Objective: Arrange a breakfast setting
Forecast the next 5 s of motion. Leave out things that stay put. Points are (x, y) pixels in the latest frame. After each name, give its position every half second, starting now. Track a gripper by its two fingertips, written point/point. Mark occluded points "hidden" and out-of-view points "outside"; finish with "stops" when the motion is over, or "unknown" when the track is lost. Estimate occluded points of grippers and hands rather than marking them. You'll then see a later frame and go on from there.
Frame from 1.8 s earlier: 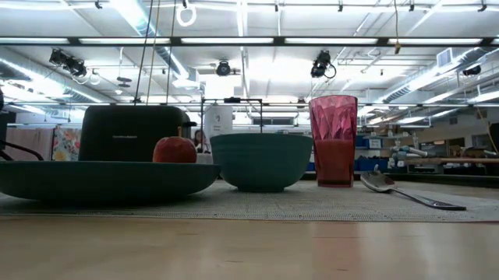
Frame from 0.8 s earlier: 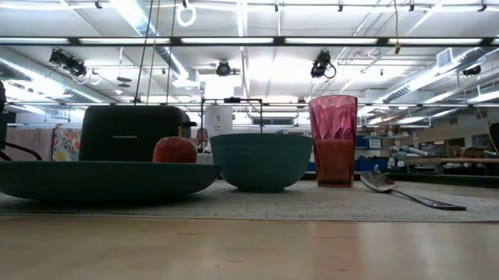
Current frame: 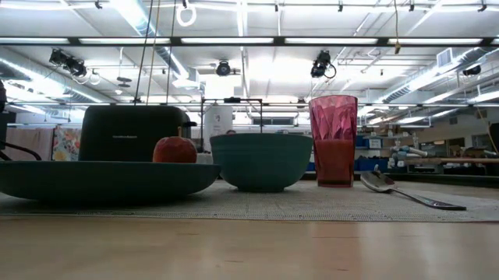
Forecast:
Cheerios Protein cereal box: hidden hidden hidden hidden (297, 2) (308, 4) (315, 6) (320, 8) (325, 8) (343, 15) (388, 45)

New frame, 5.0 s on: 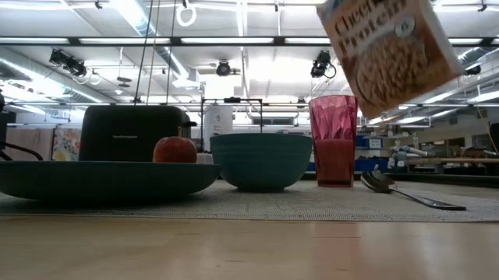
Cheerios Protein cereal box: (388, 45) (389, 82) (388, 102) (386, 110) (388, 109) stops
robot's left gripper: outside outside outside outside outside outside (108, 11)/outside (58, 125)/(44, 106) (82, 179)/(71, 174) (78, 190)/(69, 184) (72, 168)/(64, 158)
robot's right gripper: outside (370, 53)/(382, 55) (376, 82)/(389, 84) (374, 80)/(395, 81) (374, 65)/(394, 67) (378, 35)/(395, 39) outside outside outside outside outside

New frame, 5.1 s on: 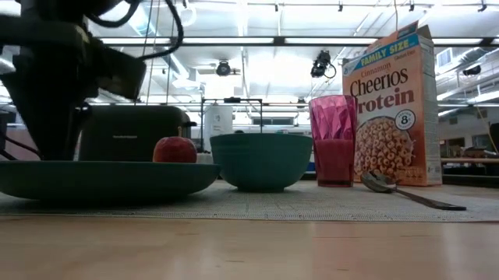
robot's left gripper: (64, 172)/(57, 164) (74, 187)/(70, 182) (62, 188)/(49, 185) (75, 197)/(57, 197) (68, 198)/(54, 197) (63, 199)/(55, 199) (64, 199)/(56, 199) (63, 199)/(59, 199) (62, 187)/(59, 187) (154, 85)/(153, 82) (272, 115)/(273, 114)

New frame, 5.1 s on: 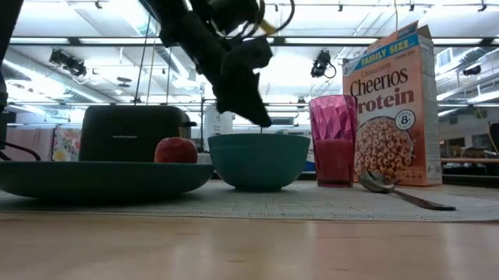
robot's left gripper: (271, 124)/(272, 123) (265, 121)/(269, 114) (204, 87)/(205, 77) (133, 80)/(131, 68) (130, 62)/(128, 46) (134, 59)/(133, 43) (137, 58)/(136, 42) (139, 57)/(138, 41) outside outside outside
robot's right gripper: outside outside outside (425, 31)/(401, 56) outside/(469, 190) outside/(478, 208) outside/(478, 206) outside/(474, 203) (427, 23)/(400, 51) outside outside

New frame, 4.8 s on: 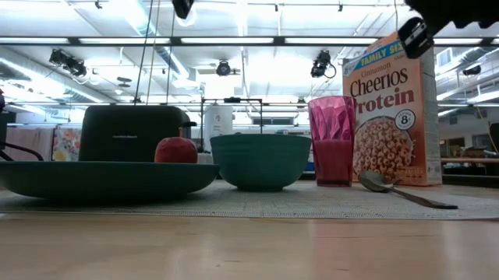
robot's left gripper: outside (198, 3)/outside (142, 19)/(139, 15) (116, 33)/(112, 29) (124, 46)/(120, 43) (115, 39)/(111, 36) (114, 53)/(110, 50) stops
robot's right gripper: outside (404, 3)/(400, 6) (389, 23)/(386, 24) (387, 52)/(385, 54) (390, 66)/(389, 68) (381, 87)/(380, 89) (388, 89)/(386, 90) (386, 95)/(384, 96) stops

